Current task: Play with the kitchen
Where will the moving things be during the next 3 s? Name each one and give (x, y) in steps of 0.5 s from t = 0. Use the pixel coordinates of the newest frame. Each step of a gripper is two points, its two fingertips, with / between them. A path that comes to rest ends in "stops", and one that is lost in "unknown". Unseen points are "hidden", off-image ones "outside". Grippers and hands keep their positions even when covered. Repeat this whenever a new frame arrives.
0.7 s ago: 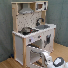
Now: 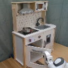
white toy oven door: (38, 59) (38, 58) (38, 56) (38, 55) (37, 54) (36, 53) (35, 52)
white robot gripper: (43, 56)/(43, 57) (43, 57)/(43, 57) (44, 56)/(44, 57) (43, 55)/(43, 56) (42, 55)/(42, 55) (40, 53)/(40, 54) (38, 52)/(39, 52)

